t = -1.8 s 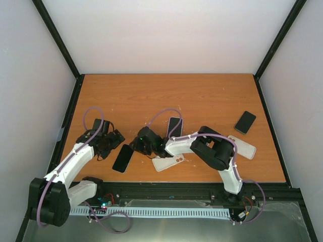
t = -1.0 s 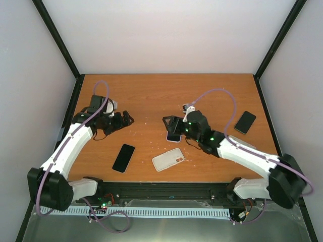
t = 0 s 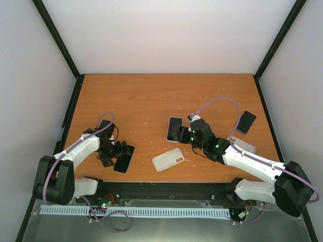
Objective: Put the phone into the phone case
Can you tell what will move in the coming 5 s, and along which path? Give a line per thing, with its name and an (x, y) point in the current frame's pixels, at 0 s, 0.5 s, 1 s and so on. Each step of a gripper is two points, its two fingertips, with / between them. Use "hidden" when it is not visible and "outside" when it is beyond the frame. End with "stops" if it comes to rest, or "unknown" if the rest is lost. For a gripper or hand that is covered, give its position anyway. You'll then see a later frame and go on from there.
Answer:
black phone: (124, 159) (124, 159) (127, 160) (130, 160) (134, 161) (135, 161) (137, 160) (141, 154) (147, 151) (153, 150) (157, 148)
white phone case: (168, 160) (168, 160) (168, 160) (168, 160) (168, 160) (168, 160) (168, 160) (168, 160) (159, 158) stops
robot's left gripper: (114, 164)/(130, 154) (123, 157)/(141, 150) (113, 153)/(132, 147) (118, 156)/(134, 149) (126, 160)/(144, 155) (128, 161)/(144, 159) (130, 159)/(144, 158) (134, 151)/(149, 150) (141, 150)/(155, 149) (148, 147)/(160, 150) (153, 144)/(164, 149)
robot's right gripper: (171, 129)/(182, 131) (173, 129)/(185, 132) (175, 130)/(187, 133) (179, 130)/(191, 133) (179, 132)/(191, 134) (179, 134)/(191, 137) (186, 146)/(194, 153) (183, 155)/(188, 160) (169, 148)/(173, 150) (175, 132)/(183, 136) (182, 140)/(191, 144)

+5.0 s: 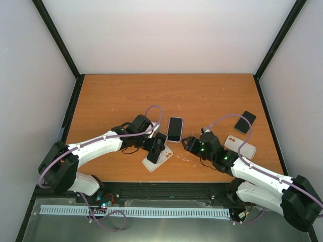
white phone case: (158, 158) (157, 158) (156, 157) (154, 155) (154, 154) stops
robot's left gripper: (153, 144)/(164, 148) (151, 146)/(163, 150) (149, 146)/(160, 150) (147, 148)/(159, 151) (147, 147)/(160, 148) (147, 146)/(160, 146) (147, 148)/(160, 147) (147, 149)/(160, 148) (147, 149)/(160, 148) (144, 150)/(159, 149) (137, 143)/(148, 139)
robot's right gripper: (182, 140)/(191, 145) (174, 152)/(179, 156) (165, 154)/(169, 157) (163, 148)/(167, 150) (161, 140)/(166, 143) (173, 136)/(184, 142) (176, 139)/(187, 145) (177, 140)/(188, 146) (176, 140)/(188, 146) (176, 140)/(188, 146) (169, 146)/(174, 148)

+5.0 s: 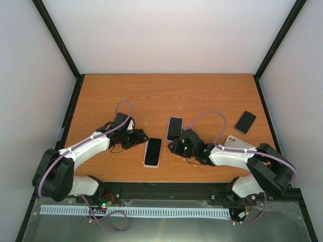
robot's left gripper: (137, 143)/(148, 139) (138, 143)/(147, 140) (141, 143)/(148, 140) (144, 144)/(149, 141) (142, 144)/(147, 142) (141, 148)/(146, 145) (140, 150)/(145, 147) (141, 151)/(144, 149) (146, 153)/(150, 151) stops
robot's right gripper: (168, 146)/(174, 148) (159, 143)/(162, 144) (159, 143)/(161, 144) (156, 143)/(158, 143) (157, 143)/(160, 144) (155, 148)/(161, 150) (149, 148)/(156, 151) (148, 148)/(155, 151) (153, 148)/(160, 151) stops

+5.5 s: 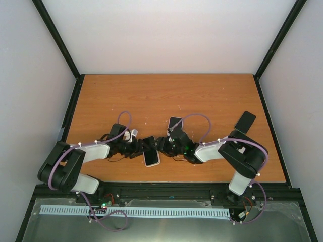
black phone: (150, 151) (149, 151) (148, 152) (148, 153) (148, 153) (148, 152) (152, 148) (155, 145) (154, 145) stops
white phone case: (151, 152) (150, 151) (149, 153) (149, 153) (149, 154) (149, 153) (153, 148) (155, 145) (154, 145) stops
robot's left gripper: (144, 153)/(151, 149) (143, 153)/(150, 149) (143, 155)/(149, 151) (142, 155)/(148, 152) (142, 155)/(148, 152) (142, 155)/(148, 152) (142, 142)/(149, 138) (145, 131)/(147, 132) (146, 132)/(145, 132) (146, 133)/(146, 133) (148, 135)/(148, 135)
robot's right gripper: (150, 144)/(156, 148) (147, 143)/(152, 147) (149, 147)/(153, 149) (150, 150)/(151, 151) (149, 151)/(150, 151) (149, 150)/(150, 151) (155, 142)/(156, 142) (159, 141)/(160, 141) (158, 142)/(158, 142) (157, 141)/(159, 139) (157, 133)/(160, 131)

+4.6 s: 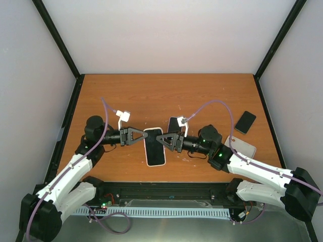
black phone: (154, 147) (154, 148) (156, 147) (156, 144) (156, 142) (156, 137) (157, 132) (156, 129) stops
white phone case: (154, 147) (154, 148) (156, 147) (156, 144) (156, 142) (156, 137) (157, 133) (156, 129) (155, 128) (156, 129) (157, 130)
robot's left gripper: (147, 134)/(147, 134) (148, 134)/(148, 134) (149, 133)/(149, 133) (150, 131)/(150, 131) (149, 130)/(151, 129) (148, 128)/(151, 128) (135, 118)/(147, 118) (128, 116)/(142, 119) stops
robot's right gripper: (157, 137)/(160, 135) (159, 132)/(160, 132) (160, 136)/(165, 134) (162, 146)/(163, 145) (163, 145)/(163, 145) (163, 145)/(164, 145) (162, 137)/(163, 137) (160, 129)/(161, 129) (157, 128)/(160, 130) (157, 125)/(166, 130) (182, 113)/(197, 121)

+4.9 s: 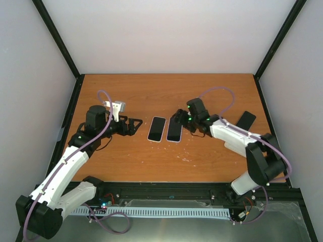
white phone case: (240, 147) (240, 147) (240, 147) (240, 147) (240, 147) (232, 148) (215, 147) (206, 144) stops
robot's right gripper: (173, 117)/(185, 124) (226, 116)/(241, 129) (234, 127)/(242, 131) (226, 137)/(231, 142) (224, 137)/(229, 142) (221, 139)/(221, 140) (202, 134)/(202, 134) (196, 124)/(200, 132) (222, 106)/(235, 116) (232, 106)/(247, 111) (238, 105)/(253, 110)

